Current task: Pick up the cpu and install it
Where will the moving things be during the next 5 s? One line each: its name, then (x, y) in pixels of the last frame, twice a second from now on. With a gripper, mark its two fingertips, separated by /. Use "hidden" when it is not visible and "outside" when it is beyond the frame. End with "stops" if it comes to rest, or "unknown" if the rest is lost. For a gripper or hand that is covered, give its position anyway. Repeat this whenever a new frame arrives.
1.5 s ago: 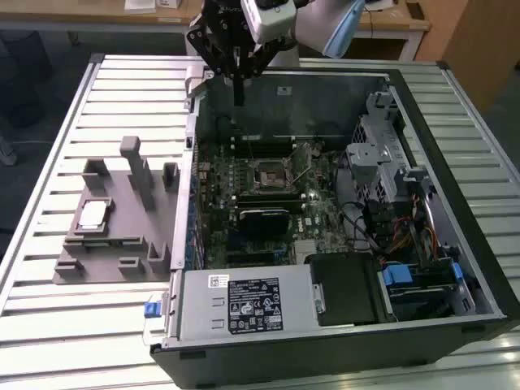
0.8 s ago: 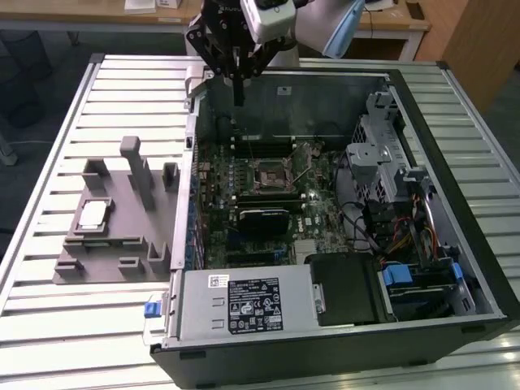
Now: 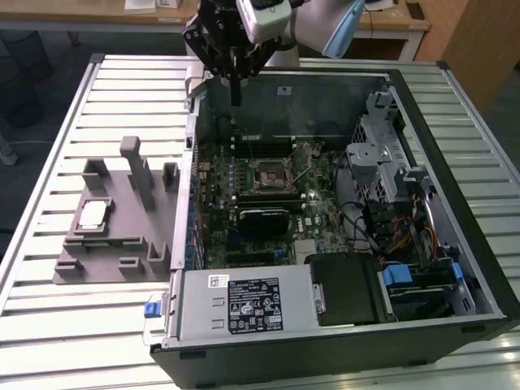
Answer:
gripper: (218, 136)/(218, 136) (217, 137)/(216, 137) (214, 137)/(214, 137) (211, 137)/(210, 137) (207, 137)/(207, 137) (204, 137)/(203, 137) (200, 137)/(199, 137) (195, 138)/(195, 138) (191, 138)/(190, 138) (186, 138)/(186, 138) (181, 138)/(181, 138)

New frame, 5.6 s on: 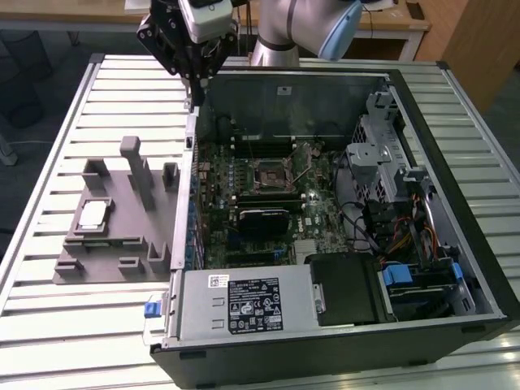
gripper: (175, 139)/(175, 139) (170, 139)/(170, 139) (166, 139)/(165, 139) (160, 139)/(160, 139) (155, 140)/(155, 140) (150, 140)/(150, 140) (146, 140)/(145, 140) (141, 140)/(140, 140) (135, 141)/(134, 141) (127, 141)/(127, 141) (121, 142)/(120, 142)

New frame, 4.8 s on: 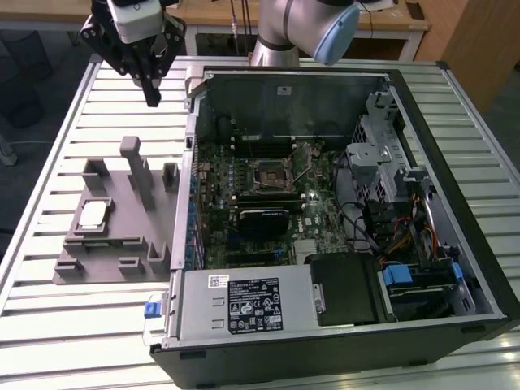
gripper: (124, 142)/(123, 142) (117, 143)/(116, 143) (111, 143)/(111, 143) (105, 144)/(105, 144) (100, 145)/(100, 145) (94, 145)/(94, 145) (88, 146)/(88, 146) (83, 148)/(82, 148) (77, 149)/(77, 149) (72, 152)/(72, 152) (66, 155)/(66, 155)

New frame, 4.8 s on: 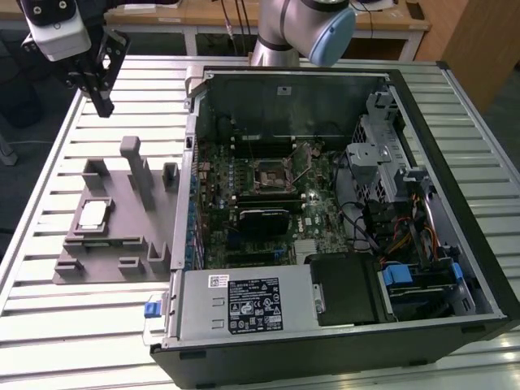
gripper: (69, 154)/(68, 154) (62, 159)/(62, 159) (59, 164)/(59, 164) (59, 168)/(58, 168) (59, 171)/(58, 171) (58, 173)/(58, 173) (56, 175)/(56, 175) (54, 180)/(53, 180) (54, 184)/(54, 184) (56, 189)/(55, 189) (56, 190)/(56, 190)

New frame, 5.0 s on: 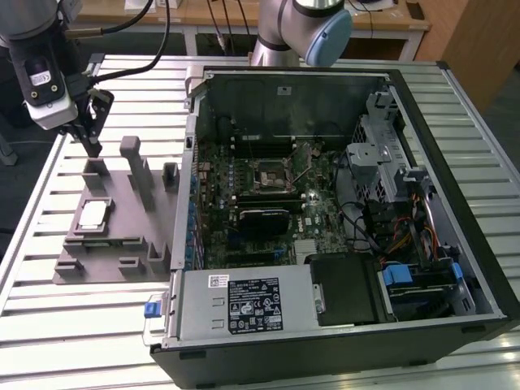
gripper: (56, 190)/(56, 190) (56, 190)/(56, 190) (57, 192)/(57, 192) (57, 194)/(56, 194) (57, 196)/(56, 196) (57, 198)/(56, 198) (57, 200)/(56, 200) (56, 203)/(56, 203) (55, 208)/(55, 208) (54, 214)/(53, 214) (53, 218)/(52, 218)

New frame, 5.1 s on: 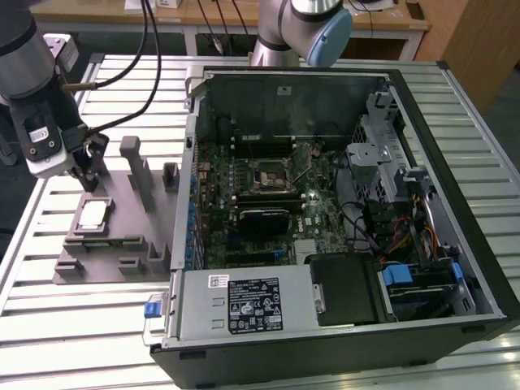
gripper: (52, 219)/(52, 219) (51, 224)/(51, 224) (50, 229)/(50, 229) (50, 232)/(49, 232) (50, 236)/(50, 236) (50, 239)/(50, 239) (50, 243)/(49, 243) (50, 245)/(50, 245) (51, 246)/(51, 246) (52, 246)/(50, 246) (58, 246)/(44, 246)

